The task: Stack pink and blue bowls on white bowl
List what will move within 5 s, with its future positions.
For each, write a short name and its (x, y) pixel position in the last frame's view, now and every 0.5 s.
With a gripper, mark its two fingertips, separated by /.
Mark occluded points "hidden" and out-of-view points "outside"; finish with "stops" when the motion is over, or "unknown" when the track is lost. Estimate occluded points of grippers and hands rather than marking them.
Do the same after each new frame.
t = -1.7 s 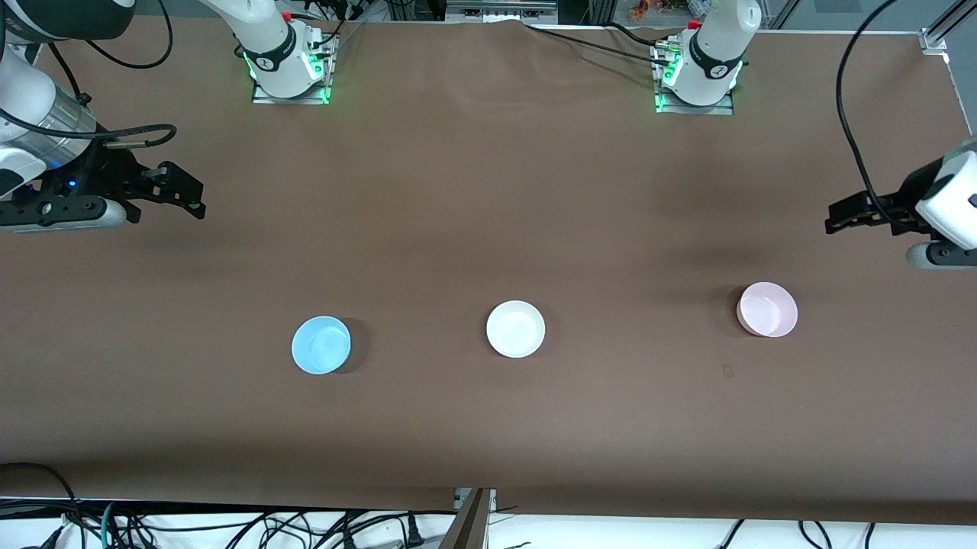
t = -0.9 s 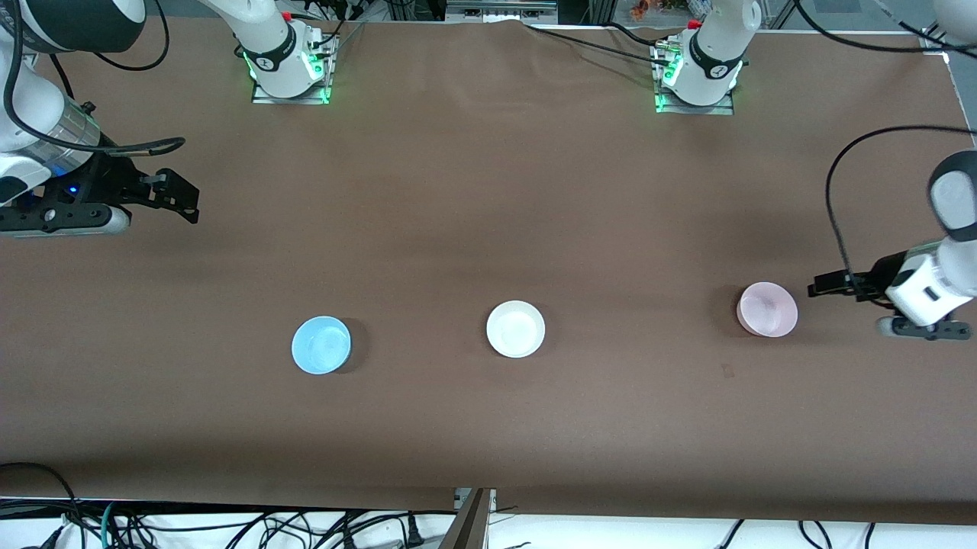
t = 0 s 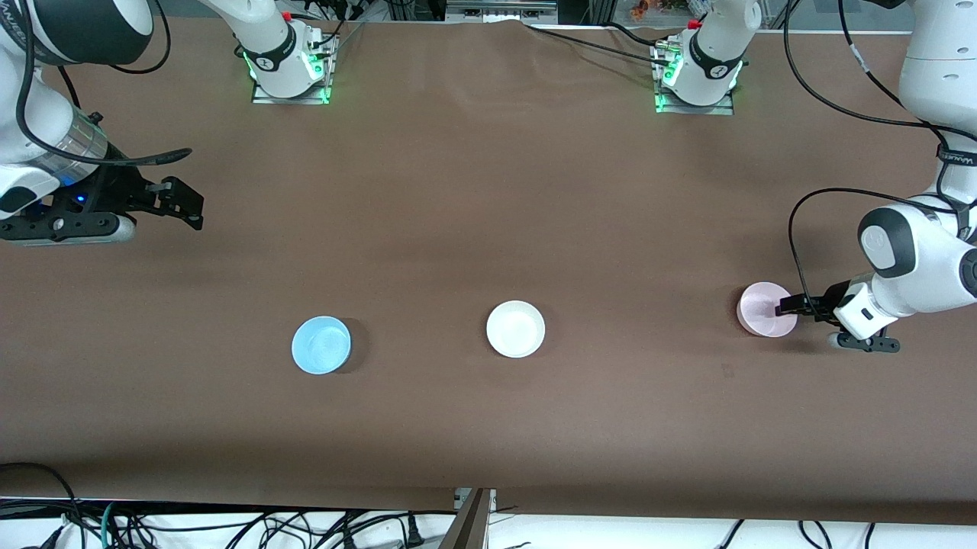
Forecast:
pink bowl: (768, 310) (738, 314) (708, 319) (678, 323) (611, 322) (541, 321) (513, 319) (510, 317) (514, 322) stops
robot's left gripper: (778, 313)/(815, 317) (781, 315)/(799, 317) (788, 316)/(789, 316) (706, 322)/(707, 322) (588, 302)/(589, 302) (539, 311)/(540, 311) (538, 317)/(539, 317) (535, 315)/(536, 315) (540, 319)/(541, 319) stops

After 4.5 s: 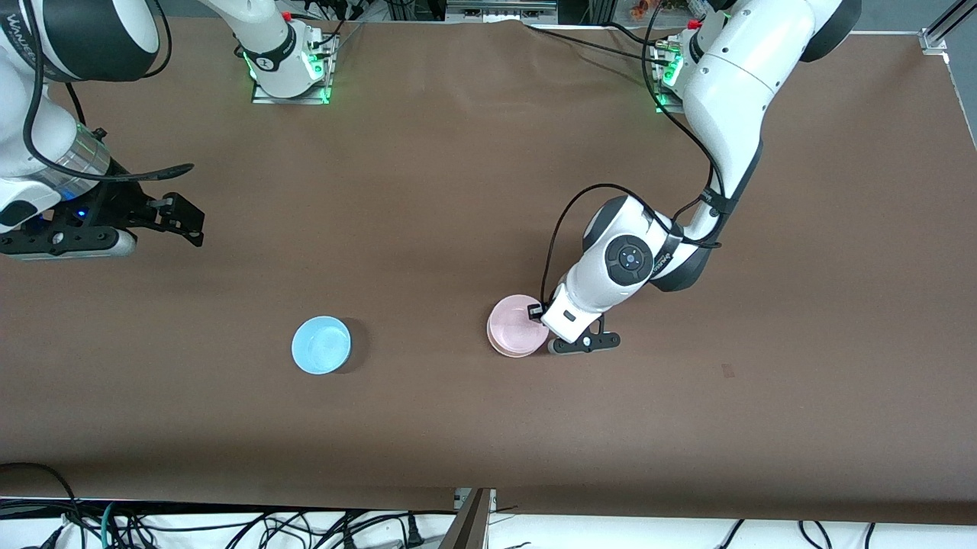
blue bowl: (321, 345) (321, 345) (321, 345) (321, 345) (321, 345) (321, 345) (321, 345) (324, 345) (353, 342) (442, 324) (503, 315)
robot's left gripper: (544, 320)/(545, 320) (543, 322)/(544, 322) (530, 329)/(559, 324) (600, 304)/(647, 293) (727, 253)/(783, 247) (808, 218)/(868, 219) (798, 217)/(858, 219) stops
robot's right gripper: (137, 244)/(197, 241) (138, 244)/(199, 241) (164, 259)/(221, 256) (207, 309)/(258, 305) (245, 343)/(289, 340) (260, 348)/(299, 346) (277, 347)/(305, 346) (290, 347)/(298, 347) (319, 344)/(320, 344) (407, 321)/(409, 321) (487, 301)/(488, 302)

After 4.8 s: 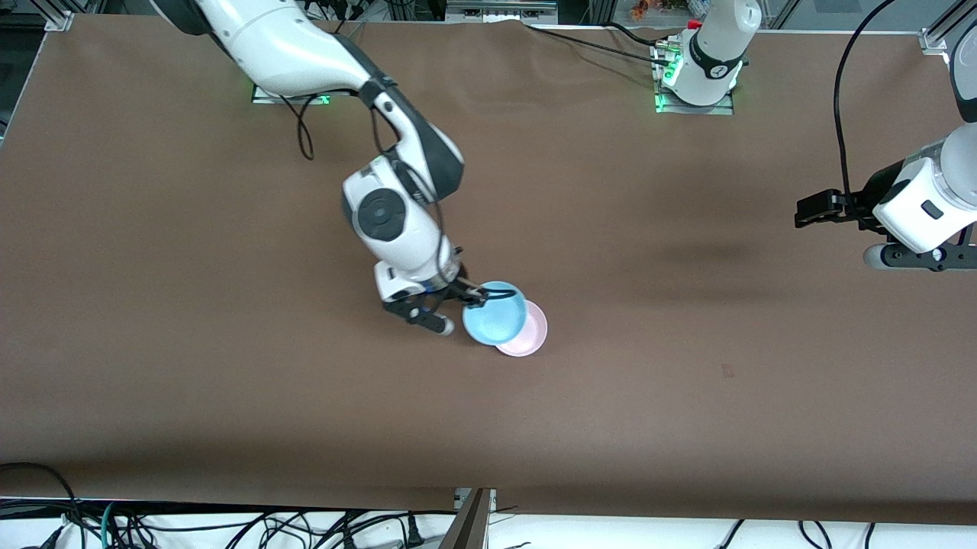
blue bowl: (495, 313) (517, 319) stops
robot's left gripper: (798, 221)/(857, 223) (798, 222)/(857, 223) (798, 222)/(857, 223) (798, 222)/(857, 223) (798, 222)/(857, 223) (798, 222)/(857, 223) (802, 223)/(862, 224) (806, 224)/(867, 226) (812, 222)/(873, 223) stops
robot's right gripper: (471, 302)/(472, 303) (494, 308)/(495, 309) (495, 316)/(496, 316) (493, 316)/(494, 316) (493, 316)/(495, 317) (488, 316)/(499, 320) (464, 316)/(497, 330) (363, 325)/(409, 337) (210, 248)/(267, 249) (146, 222)/(208, 216) (141, 211)/(203, 205)

